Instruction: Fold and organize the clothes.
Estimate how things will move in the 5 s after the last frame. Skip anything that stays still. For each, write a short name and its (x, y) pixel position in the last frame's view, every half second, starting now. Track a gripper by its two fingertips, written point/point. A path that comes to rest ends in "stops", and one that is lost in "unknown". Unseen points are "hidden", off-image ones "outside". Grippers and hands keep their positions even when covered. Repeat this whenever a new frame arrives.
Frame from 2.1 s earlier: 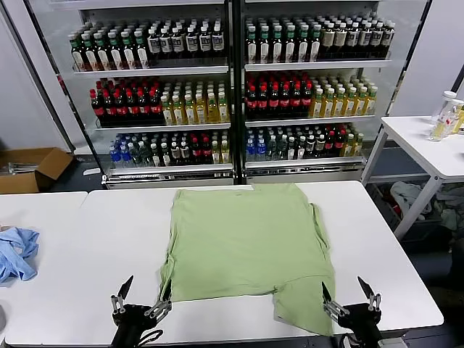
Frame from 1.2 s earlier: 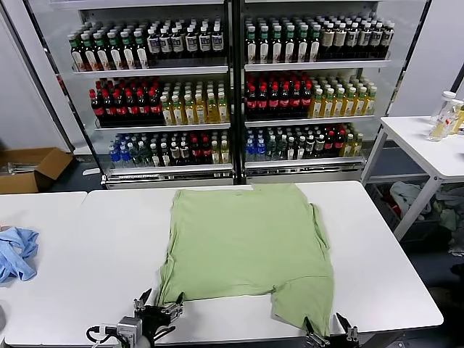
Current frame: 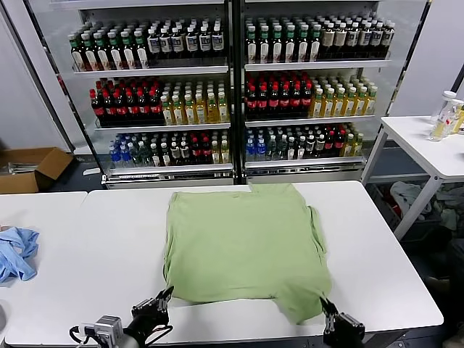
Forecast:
light green polo shirt: (246, 248) (245, 238) (244, 230) (243, 226) (243, 225) (243, 225) (243, 225) (243, 225) (243, 227) (244, 238) (244, 254)
robot's left gripper: (170, 287)/(171, 287) (169, 271)/(171, 272) (168, 257)/(170, 257) (167, 247)/(168, 247) (170, 243)/(172, 243) (164, 237)/(179, 237) (155, 248)/(180, 247) (163, 254)/(179, 253) (172, 259)/(174, 258) (168, 266)/(170, 266) (160, 291)/(161, 291)
robot's right gripper: (330, 290)/(327, 291) (337, 261)/(335, 261) (336, 233)/(334, 234) (328, 219)/(326, 219) (324, 210)/(322, 210) (328, 216)/(313, 222) (338, 239)/(311, 247) (328, 248)/(310, 252) (320, 251)/(317, 252) (324, 259)/(322, 260) (330, 288)/(327, 289)

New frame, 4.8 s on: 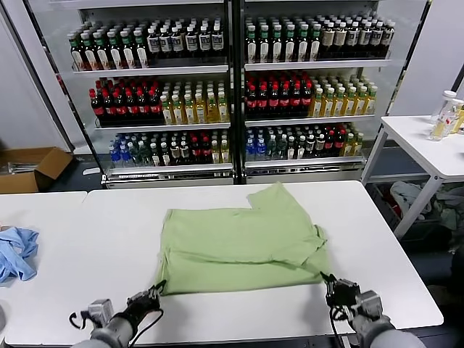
light green polo shirt: (245, 246) (243, 267) (243, 268) (243, 268) (243, 268) (243, 268) (243, 267) (243, 267) (244, 268) (245, 270) (246, 280)
robot's left gripper: (163, 280)/(165, 280) (156, 307)/(159, 307) (135, 291)/(155, 290) (129, 255)/(158, 254) (143, 233)/(169, 233) (147, 231)/(172, 231) (160, 233)/(170, 233) (166, 233)/(168, 233) (163, 229)/(164, 228) (162, 236)/(163, 236) (163, 257)/(164, 257)
robot's right gripper: (328, 275)/(326, 276) (334, 299)/(327, 302) (345, 268)/(321, 278) (329, 227)/(302, 234) (309, 203)/(285, 209) (302, 201)/(279, 205) (297, 208)/(282, 211) (288, 210)/(286, 211) (292, 202)/(291, 202) (305, 209)/(303, 209) (320, 237)/(318, 237)

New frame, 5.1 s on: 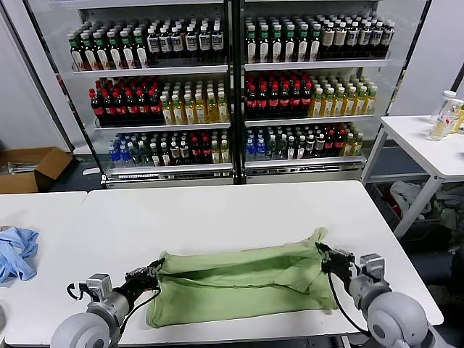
light green polo shirt: (246, 282) (245, 284) (243, 284) (241, 284) (220, 283) (159, 277) (166, 276) (186, 278) stops
robot's left gripper: (162, 259)/(164, 259) (160, 262)/(169, 262) (146, 276)/(171, 275) (156, 281)/(167, 280) (145, 276)/(147, 276) (76, 258)/(78, 258) (110, 238)/(111, 237) (167, 245)/(168, 244) (192, 247)/(198, 244) (167, 250)/(187, 244) (136, 263)/(161, 258)
robot's right gripper: (321, 244)/(319, 244) (327, 259)/(317, 261) (335, 260)/(309, 267) (338, 259)/(309, 266) (341, 253)/(312, 260) (341, 248)/(311, 255) (341, 244)/(312, 252) stops

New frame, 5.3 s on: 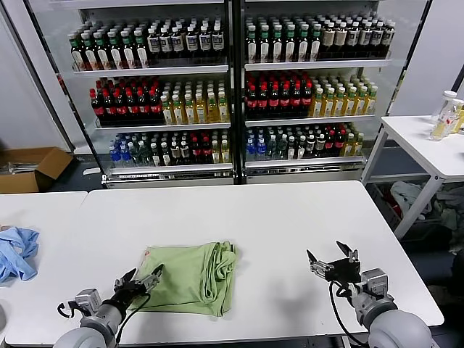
light green polo shirt: (186, 278) (188, 279) (186, 278) (162, 270) (93, 249) (117, 248) (160, 259) (178, 257) stops
robot's left gripper: (135, 268)/(161, 264) (144, 269)/(161, 263) (152, 262)/(155, 260) (144, 254)/(145, 253) (69, 218)/(71, 217) (123, 229)/(125, 229) (198, 247)/(199, 247) (214, 231)/(223, 231) (172, 231)/(197, 230) (117, 243)/(147, 239) (105, 245)/(136, 241)
robot's right gripper: (340, 244)/(311, 251) (342, 245)/(313, 252) (342, 245)/(313, 252) (342, 242)/(313, 249) (342, 238)/(313, 245) (342, 239)/(312, 246) (336, 239)/(307, 247) (333, 237)/(304, 245) (307, 235)/(280, 241) (259, 241)/(233, 246) (233, 247)/(214, 250)

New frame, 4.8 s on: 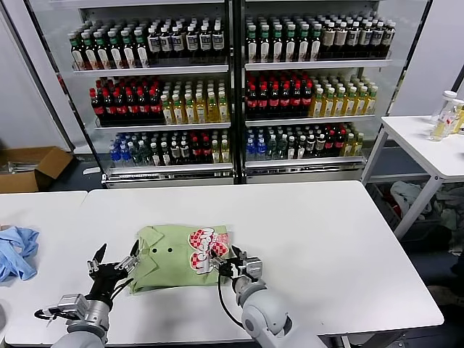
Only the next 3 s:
light green polo shirt: (179, 257) (182, 256) (208, 249) (250, 241) (254, 241) stops
robot's right gripper: (239, 246)/(214, 250) (225, 248)/(215, 250) (238, 239)/(237, 239) (289, 231)/(287, 232) (322, 221)/(304, 225) (336, 226)/(307, 232) (345, 225)/(314, 231)

